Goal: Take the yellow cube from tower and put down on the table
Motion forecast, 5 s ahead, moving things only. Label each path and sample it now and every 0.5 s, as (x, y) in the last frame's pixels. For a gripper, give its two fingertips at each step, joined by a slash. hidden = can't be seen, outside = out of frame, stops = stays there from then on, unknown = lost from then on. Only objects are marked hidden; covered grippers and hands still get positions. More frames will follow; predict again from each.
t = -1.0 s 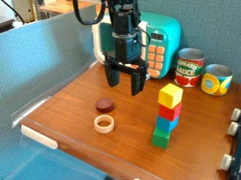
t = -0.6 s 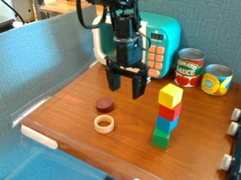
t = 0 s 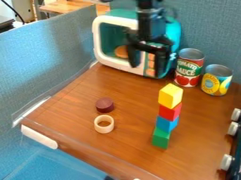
yellow cube: (171, 96) (171, 96) (170, 96) (168, 95) (168, 96) (169, 97) (154, 86) (141, 87) (136, 105) (129, 110) (125, 111)
black robot gripper: (135, 67)/(159, 76) (164, 69)/(191, 82) (160, 78)/(186, 90) (156, 83)/(181, 94) (162, 86)/(186, 96) (164, 90)/(182, 97) (148, 79)/(165, 85) (136, 80)/(151, 86) (133, 99)/(146, 105) (125, 104)/(139, 110) (121, 105)/(135, 110)

